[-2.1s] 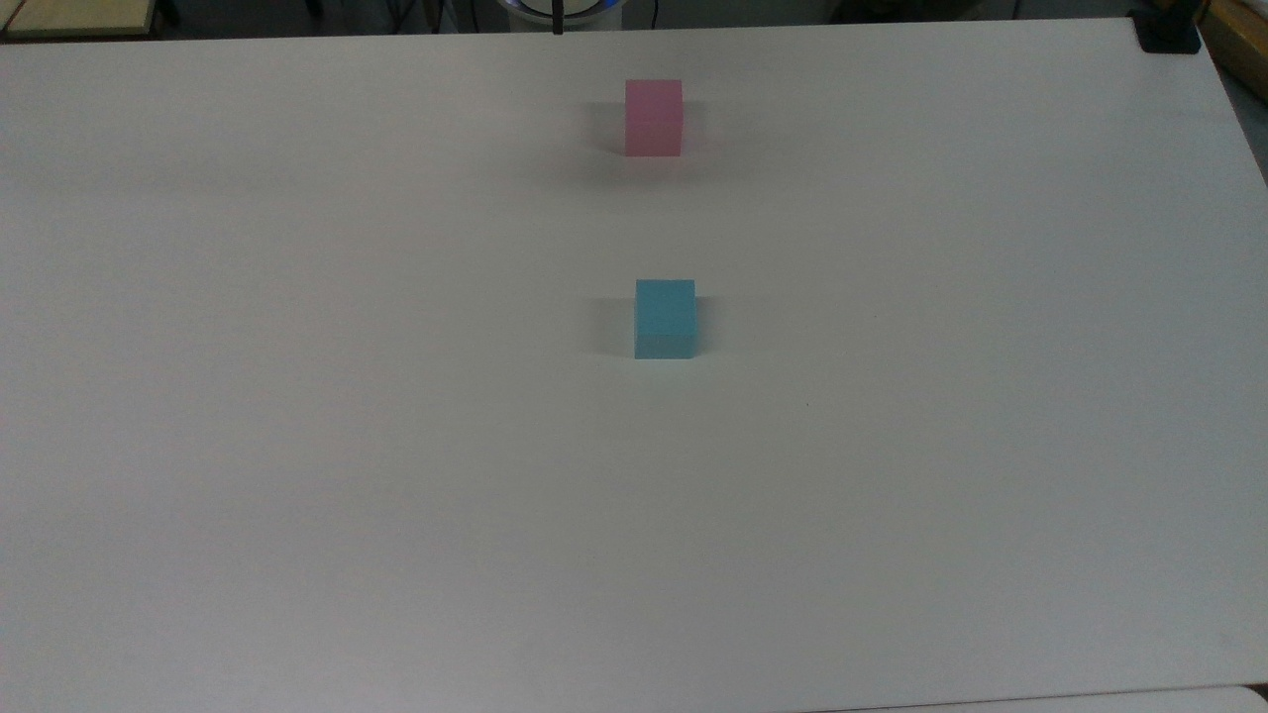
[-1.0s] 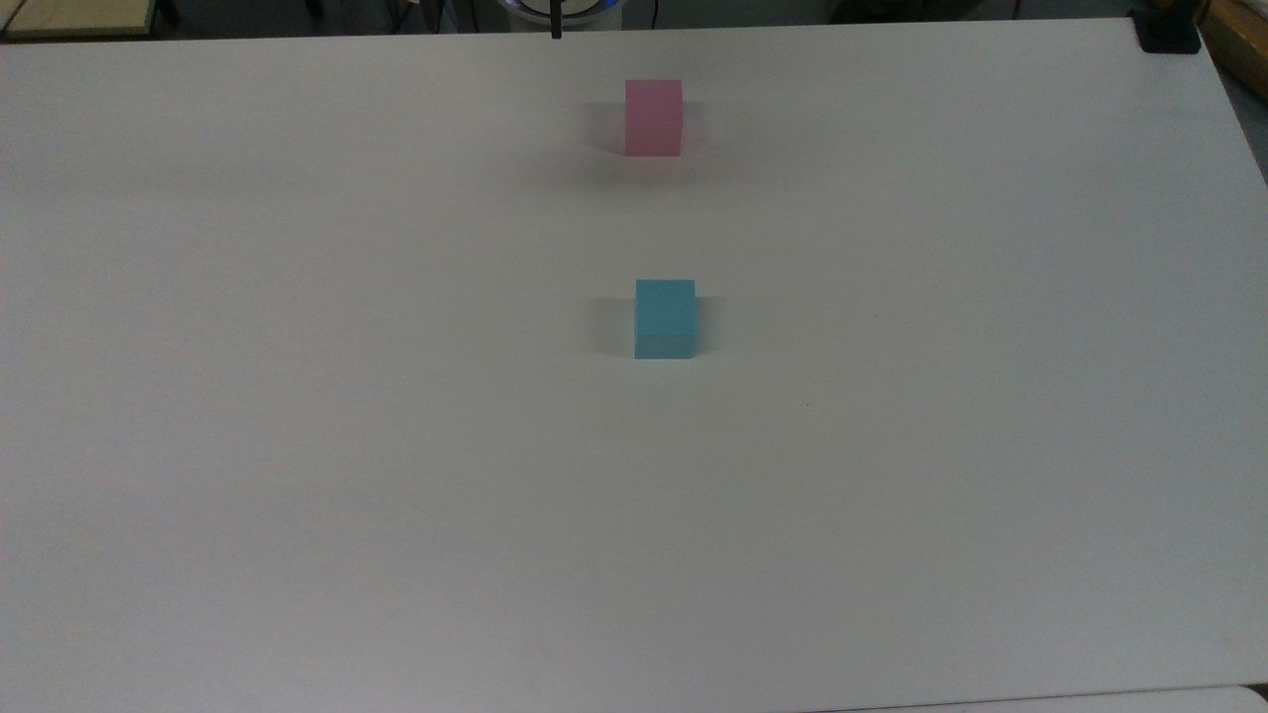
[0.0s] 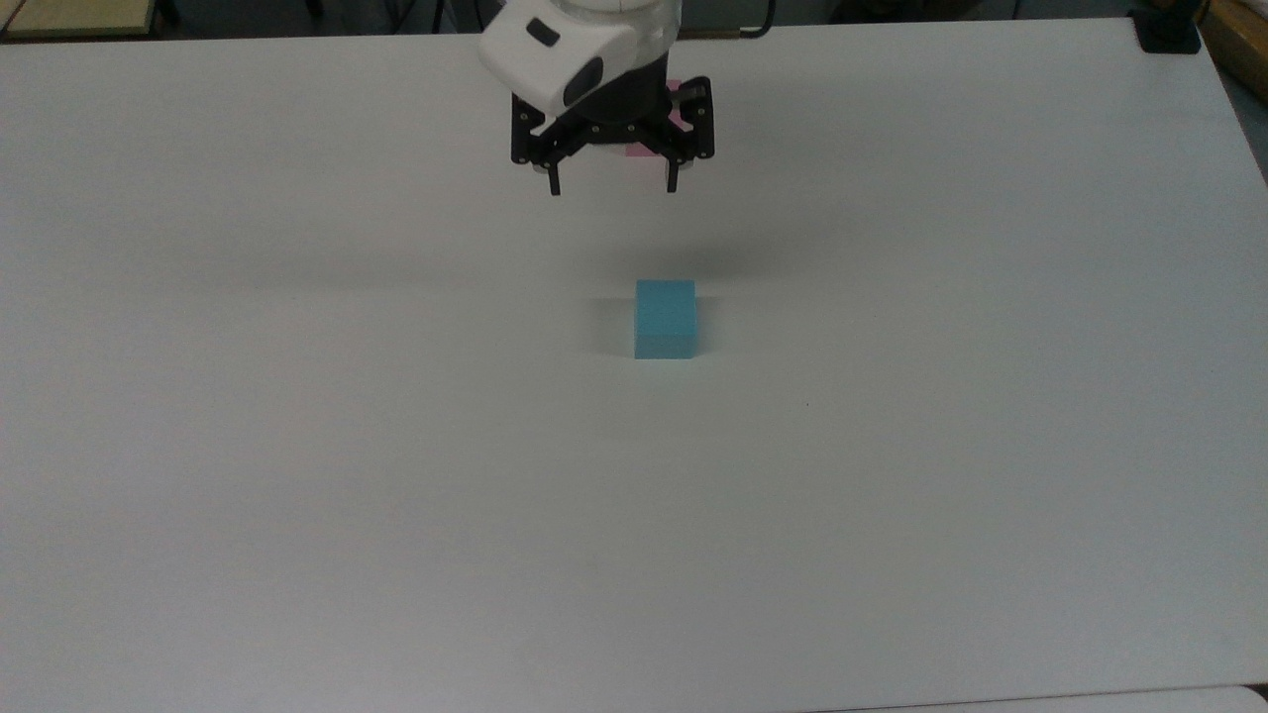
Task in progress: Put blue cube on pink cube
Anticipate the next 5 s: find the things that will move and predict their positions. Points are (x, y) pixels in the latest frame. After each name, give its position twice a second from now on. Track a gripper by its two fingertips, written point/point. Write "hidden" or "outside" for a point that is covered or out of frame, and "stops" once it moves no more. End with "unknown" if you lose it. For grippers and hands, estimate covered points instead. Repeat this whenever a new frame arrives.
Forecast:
blue cube: (666, 319) (666, 319) (666, 319) (666, 319) (666, 319) (665, 299) (662, 203) (671, 114) (685, 32) (695, 1) (689, 0)
black two-finger gripper: (555, 194)/(672, 190) (606, 265)/(711, 260) (623, 298)/(720, 296) (621, 311)/(710, 309) (627, 321)/(704, 319) (631, 301)/(699, 296) (622, 207)/(701, 200) (630, 120)/(712, 112) (644, 38)/(725, 32) outside outside

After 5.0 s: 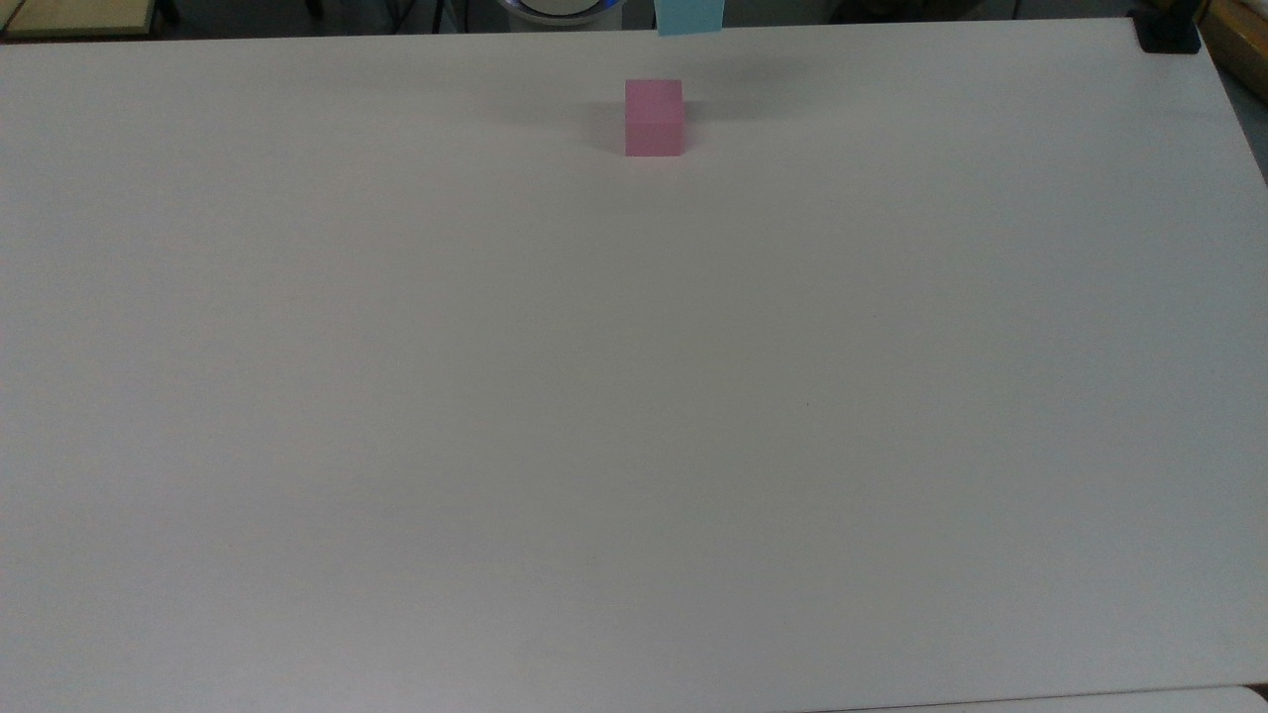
blue cube: (689, 0) (673, 38) (670, 65) (662, 73) (650, 84) stops
black two-finger gripper: outside (640, 48)/(703, 44) (638, 71)/(700, 69) (630, 78)/(692, 76) (620, 88)/(682, 86) (613, 86)/(686, 85) outside outside outside (499, 67)/(624, 69) (486, 67)/(608, 72)

